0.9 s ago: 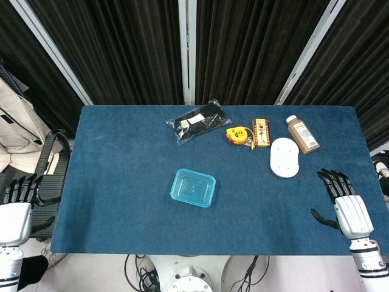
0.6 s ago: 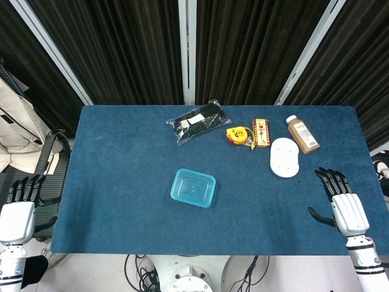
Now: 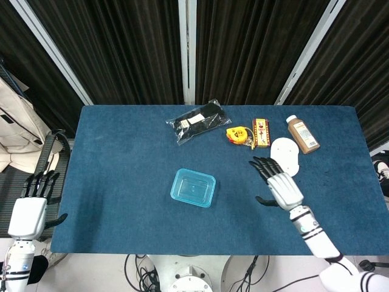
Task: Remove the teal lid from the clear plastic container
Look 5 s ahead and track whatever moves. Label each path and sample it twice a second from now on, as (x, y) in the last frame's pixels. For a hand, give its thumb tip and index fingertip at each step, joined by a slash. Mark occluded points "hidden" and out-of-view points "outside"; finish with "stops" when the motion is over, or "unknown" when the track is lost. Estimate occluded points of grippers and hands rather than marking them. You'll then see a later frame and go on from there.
teal lid: (193, 188) (191, 188) (181, 187) (181, 187) (182, 186) (183, 184) (186, 182) stops
clear plastic container: (193, 189) (191, 188) (181, 187) (181, 187) (182, 186) (183, 185) (186, 183) stops
left robot hand: (67, 214)/(59, 173) (81, 210)/(80, 169) (115, 205)/(125, 165) (151, 205)/(167, 167) (171, 204)/(188, 167) (173, 203)/(189, 165) (175, 200)/(188, 164) stops
right robot hand: (256, 197)/(249, 162) (216, 188)/(202, 156) (211, 186)/(194, 153) (241, 188)/(230, 154) (252, 191)/(242, 157) (244, 192)/(233, 159) (223, 199)/(212, 167) (208, 203)/(196, 172) (201, 202)/(188, 173) (200, 200)/(188, 169) (199, 197)/(189, 166)

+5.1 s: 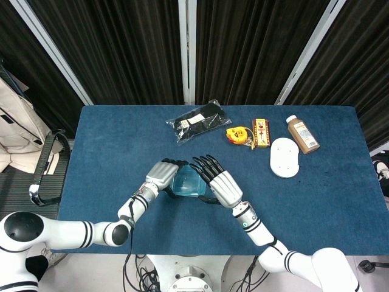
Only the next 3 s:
teal lid: (187, 180) (188, 181) (188, 181) (186, 180) (185, 178) (190, 164) (230, 150)
left robot hand: (177, 197)/(188, 163) (177, 199)/(189, 164) (176, 200)/(189, 163) (173, 198)/(187, 160) (170, 192)/(182, 153) (149, 176)/(152, 134) (108, 179)/(102, 138)
right robot hand: (199, 196)/(190, 165) (199, 194)/(191, 176) (199, 193)/(195, 184) (201, 192)/(198, 186) (202, 188)/(199, 185) (208, 175)/(205, 170) (244, 161)/(243, 156)

